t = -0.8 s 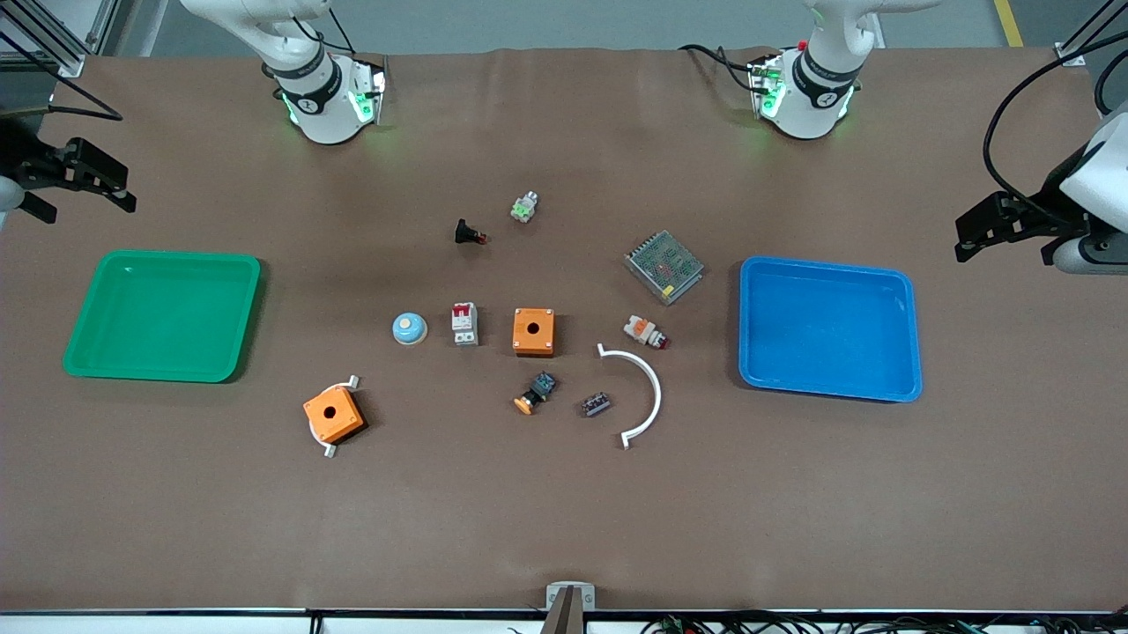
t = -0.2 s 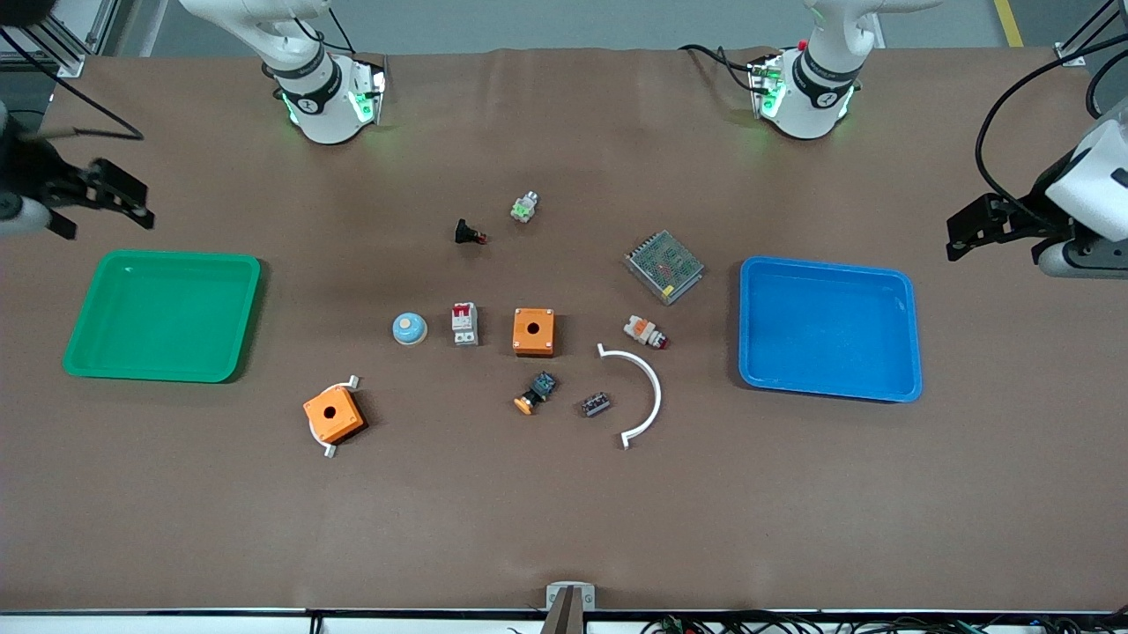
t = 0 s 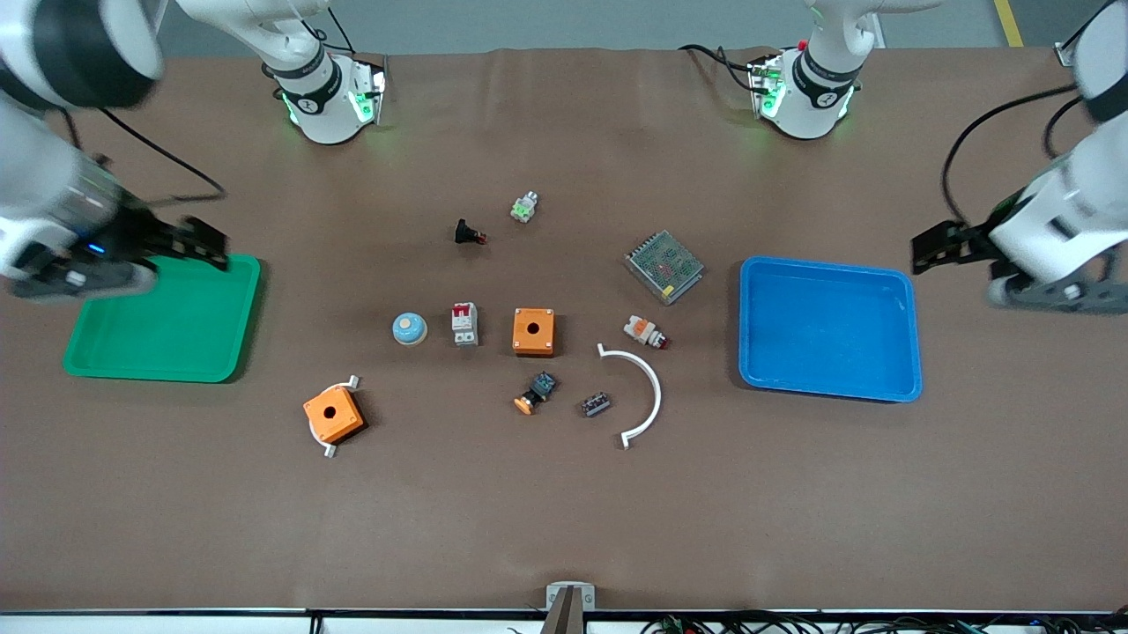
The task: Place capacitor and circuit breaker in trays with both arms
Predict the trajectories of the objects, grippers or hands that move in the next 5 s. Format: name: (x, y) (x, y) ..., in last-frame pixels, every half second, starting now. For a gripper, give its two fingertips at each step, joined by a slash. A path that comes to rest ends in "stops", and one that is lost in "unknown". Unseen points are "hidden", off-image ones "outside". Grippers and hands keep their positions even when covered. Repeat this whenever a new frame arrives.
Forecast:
white and red circuit breaker: (465, 324) (465, 324) (465, 324) hidden hidden (465, 324) (414, 334) (291, 336) (203, 313) (187, 291) (189, 298)
small black capacitor: (596, 405) (596, 405) (596, 405) hidden hidden hidden hidden (657, 419) (772, 368) (836, 345) (822, 346)
robot's left gripper: (914, 269)/(986, 274) (768, 325)/(828, 324) (632, 402)/(677, 382) (585, 411)/(627, 393) (570, 413)/(611, 397) (571, 411)/(611, 398) (580, 418)/(604, 409) (651, 433)/(677, 423) (765, 374)/(793, 369) (824, 345)/(850, 346) (805, 343)/(830, 344)
robot's right gripper: (161, 275)/(227, 266) (333, 340)/(386, 329) (419, 340)/(462, 333) (438, 334)/(476, 327) (449, 331)/(480, 325) (455, 331)/(475, 327) (402, 344)/(424, 342) (272, 348)/(296, 344) (183, 325)/(205, 318) (169, 299)/(189, 292) (162, 298)/(182, 291)

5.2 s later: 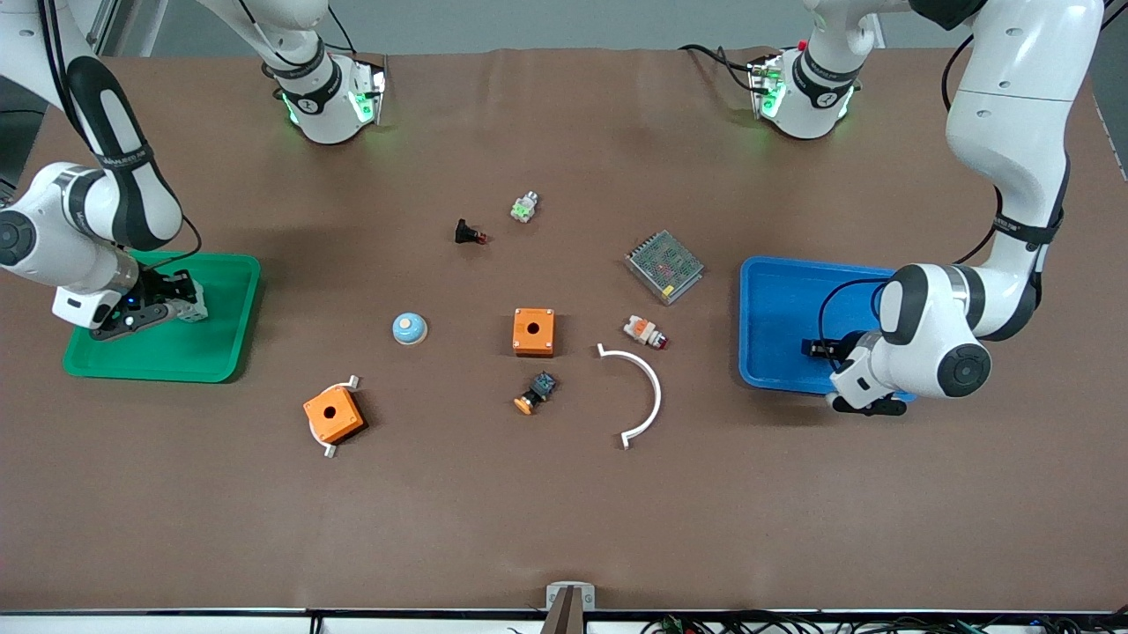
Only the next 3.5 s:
robot's left gripper: (805, 346)/(834, 348) (812, 364)/(852, 366) (855, 376)/(910, 378) (931, 349)/(998, 348) (982, 300)/(1060, 297) (967, 282)/(1046, 280) (992, 264)/(1070, 261) (973, 246)/(1048, 245)
robot's right gripper: (171, 306)/(190, 299) (180, 317)/(199, 309) (142, 320)/(188, 299) (93, 294)/(153, 282) (67, 257)/(138, 249) (57, 222)/(130, 215) stops

